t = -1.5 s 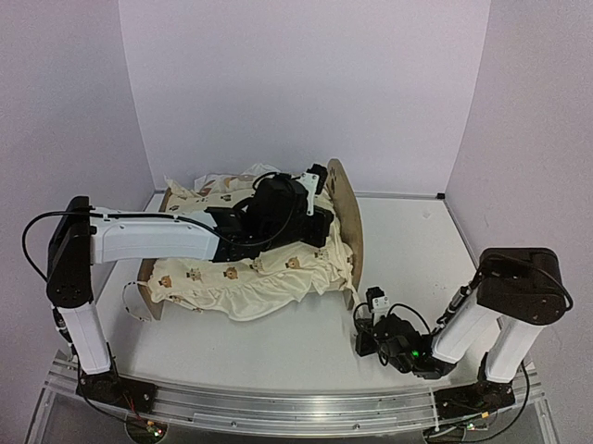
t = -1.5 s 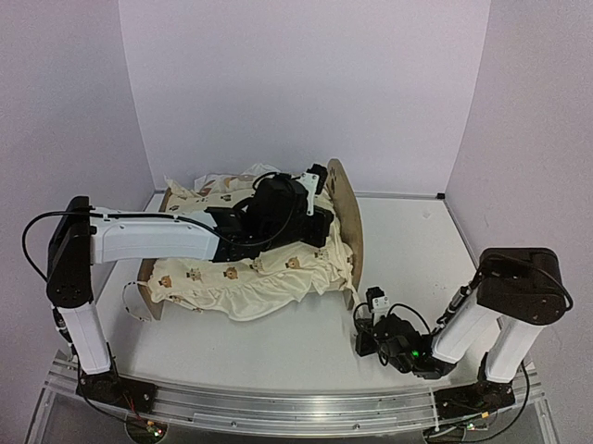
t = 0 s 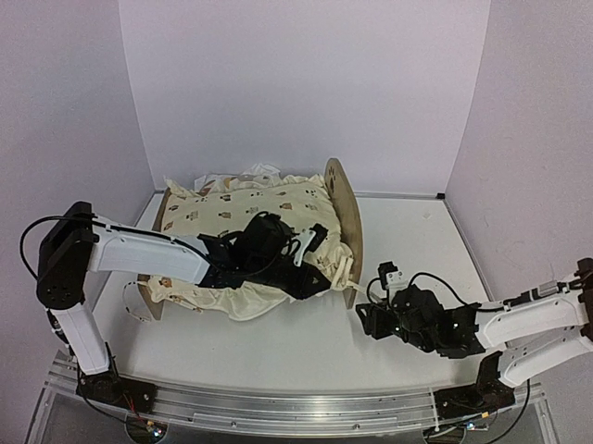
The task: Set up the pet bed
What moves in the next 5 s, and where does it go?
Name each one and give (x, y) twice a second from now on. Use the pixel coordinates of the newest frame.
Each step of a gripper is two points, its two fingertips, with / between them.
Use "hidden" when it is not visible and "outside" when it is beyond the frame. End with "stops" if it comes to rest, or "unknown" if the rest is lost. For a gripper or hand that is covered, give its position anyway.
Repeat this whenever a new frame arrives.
wooden pet bed frame: (257, 242) (261, 242) (265, 241) (272, 241) (286, 241) (300, 241) (305, 241) (301, 239) (295, 233) stops
cream bear-print cushion: (252, 241) (256, 241) (259, 240) (267, 239) (283, 238) (298, 237) (304, 236) (300, 231) (294, 220) (296, 217) (299, 218)
robot's left gripper: (324, 283)/(328, 285) (272, 262)/(305, 274) (213, 239)/(252, 247) (193, 229)/(233, 235) (178, 226)/(217, 227) (170, 221)/(197, 216) (186, 216)/(206, 211) (186, 225)/(202, 221) (180, 243)/(195, 238) (240, 298)/(254, 299) (217, 264)/(244, 265)
robot's right gripper: (357, 308)/(378, 302) (339, 272)/(365, 265) (332, 266)/(352, 260) (374, 237)/(393, 238) (366, 230)/(392, 232) (291, 274)/(322, 262) (324, 275)/(359, 266) (329, 264)/(360, 265) (325, 249)/(354, 252) (334, 243)/(362, 245) (351, 230)/(385, 231)

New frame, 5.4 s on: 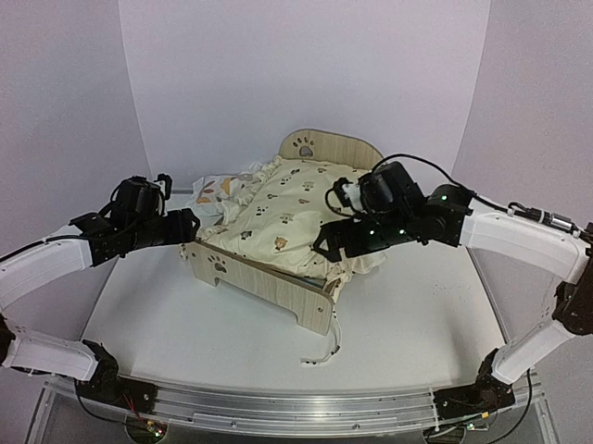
wooden pet bed frame: (295, 231) (295, 231) (321, 233) (358, 236) (394, 239) (397, 240) (382, 234) (351, 238) (321, 251) (314, 258) (313, 258)
cream bear-print cushion: (296, 218) (296, 218) (323, 220) (362, 223) (400, 226) (402, 227) (383, 222) (347, 226) (322, 240) (322, 249) (324, 250)
small white leaf-print pillow: (233, 192) (233, 192) (233, 192) (233, 192) (233, 192) (233, 192) (233, 192) (224, 197) (213, 198) stops
robot's left gripper: (172, 227)/(199, 224) (160, 228)/(182, 222) (171, 229)/(189, 224) (201, 249)/(218, 245) (247, 267)/(262, 265) (280, 275)/(294, 275) (295, 313)/(307, 316) (296, 347)/(307, 352) (339, 375)/(348, 383) (381, 381)/(388, 389) (358, 366)/(374, 382)
robot's right gripper: (316, 247)/(350, 240) (266, 296)/(293, 282) (312, 305)/(315, 302) (403, 284)/(438, 274) (434, 209)/(471, 215) (449, 229)/(472, 235) (428, 231)/(449, 235) (383, 218)/(405, 219) (349, 207)/(371, 207) (327, 209)/(349, 207) (325, 208)/(353, 206)

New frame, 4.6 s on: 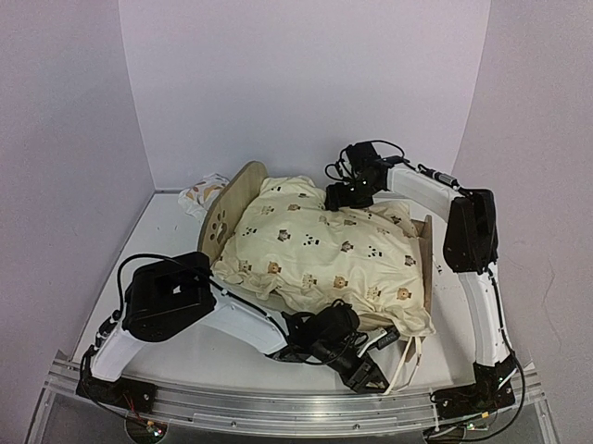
cream bear-print cushion: (322, 251) (324, 249) (326, 248) (326, 248) (326, 248) (326, 247) (326, 245) (324, 244) (320, 242) (316, 240) (313, 239)
robot's left gripper: (380, 378)/(388, 388) (349, 363)/(367, 380) (314, 339)/(337, 355) (316, 323)/(340, 339) (387, 280)/(404, 303) (397, 298)/(406, 319) (405, 299)/(407, 303) (397, 273)/(397, 273) (376, 209)/(376, 209) stops
robot's right gripper: (326, 209)/(350, 207) (327, 209)/(356, 207) (360, 217)/(394, 215) (404, 257)/(434, 258) (427, 259)/(461, 265) (448, 255)/(484, 263) (445, 259)/(481, 267) (427, 262)/(459, 268) (388, 268)/(404, 274) (375, 275)/(385, 277) (380, 278)/(380, 278)

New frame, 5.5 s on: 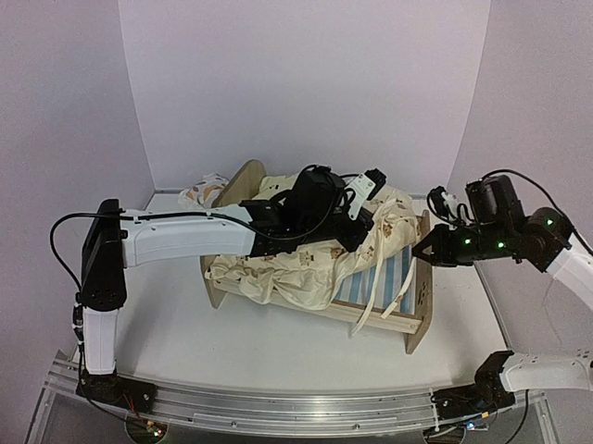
robot's left gripper: (372, 219)/(372, 219) (373, 236)/(373, 236) (373, 246)/(373, 246) (371, 247)/(371, 247) (371, 244)/(371, 244) (369, 248)/(369, 248) (369, 251)/(369, 251) (368, 258)/(368, 258) (357, 263)/(367, 272) (335, 262)/(352, 276) (322, 282)/(338, 295)
robot's right gripper: (414, 253)/(414, 253) (435, 251)/(435, 251) (434, 251)/(435, 251) (429, 244)/(429, 244) (435, 234)/(436, 234) (425, 253)/(425, 253) (421, 284)/(422, 284) (414, 306)/(415, 306) (400, 306)/(423, 297) (416, 301)/(447, 293) (418, 313)/(439, 310)

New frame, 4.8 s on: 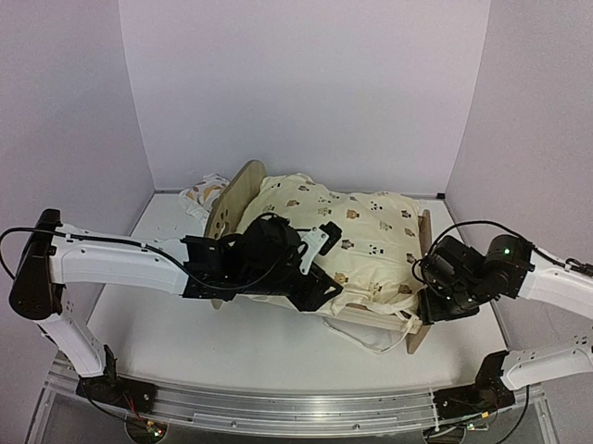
wooden pet bed frame: (313, 257) (310, 258) (306, 258) (300, 254) (297, 251) (296, 249) (296, 249) stops
cream bear-print cushion: (322, 246) (318, 247) (313, 247) (306, 244) (302, 242) (302, 241) (301, 241) stops
robot's left gripper: (323, 276)/(340, 290) (326, 288)/(342, 301) (331, 313)/(348, 329) (351, 339)/(364, 364) (366, 333)/(379, 370) (383, 314)/(395, 341) (396, 313)/(406, 332) (396, 303)/(406, 315) (398, 300)/(406, 308) (402, 298)/(406, 302) (404, 304)/(404, 304)
robot's right gripper: (419, 313)/(447, 308) (428, 306)/(431, 306) (423, 305)/(428, 305) (418, 285)/(422, 285) (418, 278)/(422, 278) (418, 277)/(423, 276) (417, 277)/(422, 276) (415, 276)/(420, 276) (416, 274)/(421, 274) stops

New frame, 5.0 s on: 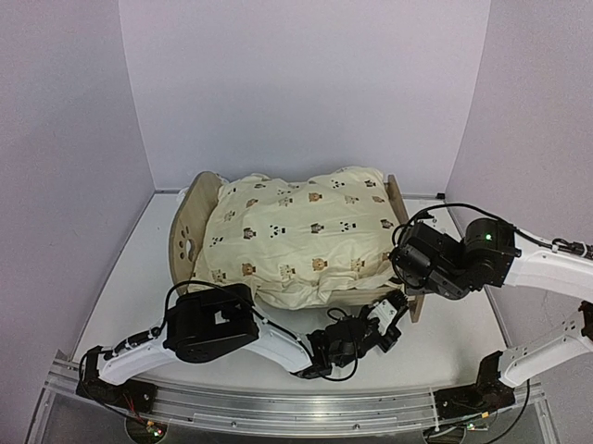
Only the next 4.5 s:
wooden pet bed frame: (292, 246) (288, 252) (281, 254) (277, 251) stops
cream bear-print cushion: (297, 238) (292, 244) (286, 247) (283, 245) (281, 240) stops
robot's left gripper: (403, 307)/(403, 307) (390, 331)/(390, 331) (383, 338)/(383, 338) (378, 332)/(378, 332) (375, 316)/(375, 316) (384, 307)/(384, 307) (384, 301)/(384, 301) (382, 297)/(382, 297) (382, 297)/(382, 297) (377, 293)/(385, 298)
robot's right gripper: (415, 271)/(419, 271) (410, 282)/(414, 282) (396, 290)/(401, 290) (390, 286)/(397, 285) (381, 279)/(412, 272) (391, 290)/(415, 287) (375, 323)/(392, 320) (371, 319)/(383, 316) (369, 312)/(376, 310) (381, 309)/(382, 309)

